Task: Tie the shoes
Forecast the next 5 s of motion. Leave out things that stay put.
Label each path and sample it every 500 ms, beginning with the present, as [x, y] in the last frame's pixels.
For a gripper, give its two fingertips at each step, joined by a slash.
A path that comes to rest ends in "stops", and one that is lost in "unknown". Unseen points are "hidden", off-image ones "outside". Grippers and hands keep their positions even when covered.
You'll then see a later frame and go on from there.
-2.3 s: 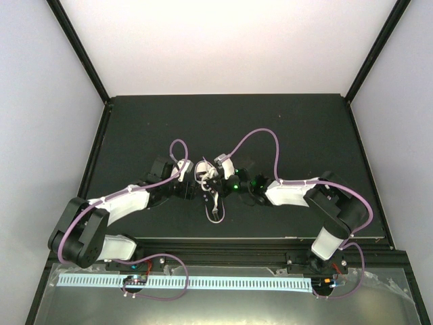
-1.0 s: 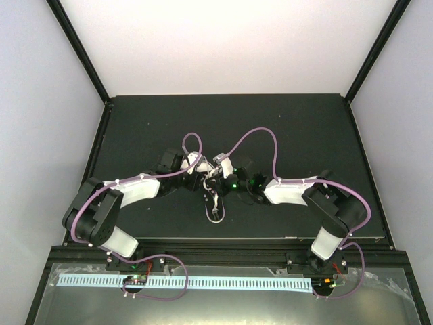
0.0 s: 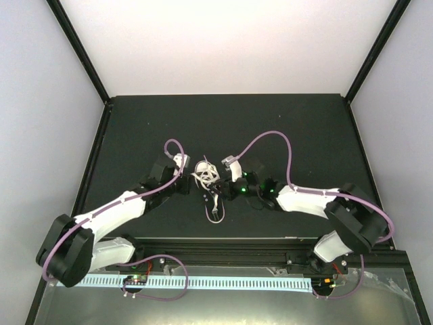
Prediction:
white shoelace: [206, 177] [203, 179] [202, 180] [203, 180] [211, 179] [213, 181] [206, 183] [203, 194] [205, 199] stops
left gripper: [189, 188]/[189, 184] [174, 198]/[173, 187] [172, 203]/[171, 190] [173, 204]/[172, 192] [163, 196]/[162, 189] [160, 190]/[157, 182] [173, 178]/[172, 171] [198, 168]/[197, 164] [208, 172]/[206, 167] [211, 180]/[210, 171] [205, 201]/[209, 190]
right gripper: [216, 192]/[214, 184] [225, 180]/[223, 169] [209, 166]/[208, 158] [207, 161]/[207, 157] [253, 157]/[253, 153] [265, 165]/[263, 154] [226, 191]/[224, 182] [207, 200]/[205, 194] [217, 186]/[216, 176] [222, 175]/[221, 169] [228, 171]/[228, 167]

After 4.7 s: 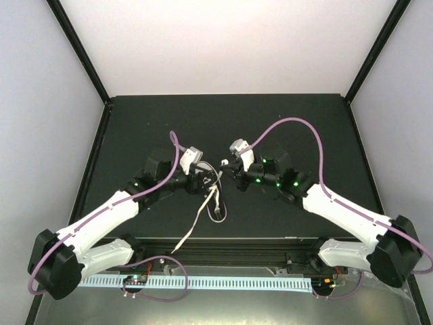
white shoelace: [206, 198] [208, 196] [209, 195] [212, 192] [213, 191] [214, 189] [215, 188] [212, 187] [207, 189] stops
left gripper: [212, 183]/[211, 173] [201, 212]/[207, 200] [201, 208]/[203, 201] [195, 205]/[195, 201] [191, 203]/[192, 198] [195, 200]/[196, 192] [199, 198]/[201, 186] [199, 199]/[201, 186] stops
right gripper: [223, 171]/[223, 167] [231, 171]/[231, 167] [237, 170]/[237, 165] [257, 174]/[257, 169] [273, 181]/[274, 176] [271, 178]/[273, 173] [270, 174]/[271, 170] [238, 157]/[239, 153] [224, 179]/[223, 175] [208, 185]/[206, 182] [206, 188]/[206, 184]

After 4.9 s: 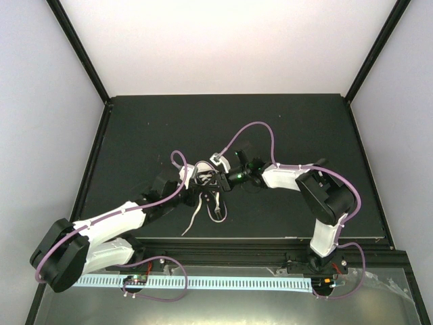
white shoelace: [204, 189] [204, 188] [204, 187] [203, 187] [202, 187] [202, 187] [202, 187] [205, 189] [211, 196] stops
left gripper: [198, 202]/[201, 188] [195, 200]/[197, 187] [190, 195]/[190, 184] [189, 185]/[191, 175] [191, 183]/[193, 180] [188, 185]/[189, 182] [185, 187]/[185, 183] [195, 195]/[195, 190] [222, 211]/[223, 204] [210, 209]/[213, 199] [205, 202]/[208, 194]

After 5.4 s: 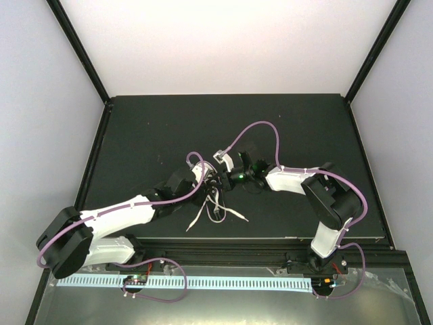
left gripper: [206, 196]/[208, 192] [206, 197]/[208, 193] [205, 197]/[207, 193] [204, 197]/[206, 194] [203, 199]/[205, 196] [202, 201]/[204, 198] [201, 206]/[202, 203] [201, 204]/[203, 198] [202, 197]/[204, 187] stops
right gripper: [210, 187]/[208, 181] [216, 195]/[214, 187] [221, 203]/[219, 196] [225, 209]/[223, 204] [226, 203]/[224, 198] [228, 197]/[226, 193] [223, 193]/[222, 189] [222, 192]/[221, 188] stops

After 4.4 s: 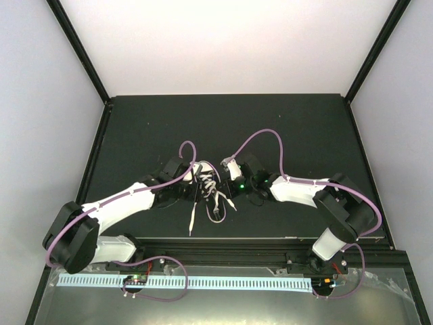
left gripper: [200, 200]/[202, 187] [200, 199]/[203, 187] [200, 197]/[203, 185] [203, 205]/[205, 200] [205, 210]/[207, 206] [202, 199]/[205, 189] [203, 195]/[206, 185] stops

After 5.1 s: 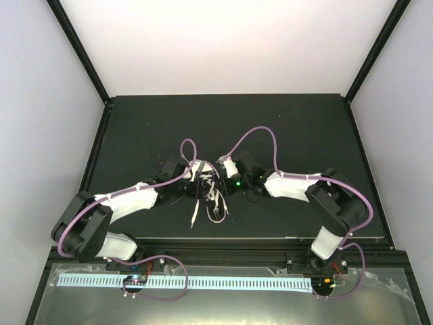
left gripper: [203, 195]/[205, 184] [205, 195]/[207, 186] [206, 192]/[207, 187] [206, 191]/[207, 187] [206, 191]/[207, 187] [206, 191]/[207, 187] [204, 191]/[205, 187] [198, 194]/[199, 190] [189, 194]/[189, 190] [185, 196]/[185, 188] [182, 198]/[182, 186]
right gripper: [217, 188]/[216, 184] [217, 188]/[216, 184] [217, 188]/[216, 184] [218, 189]/[216, 183] [223, 193]/[221, 182] [218, 203]/[216, 195] [218, 196]/[216, 192] [221, 187]/[220, 183] [225, 183]/[224, 179] [225, 182]/[223, 175] [224, 181]/[221, 170]

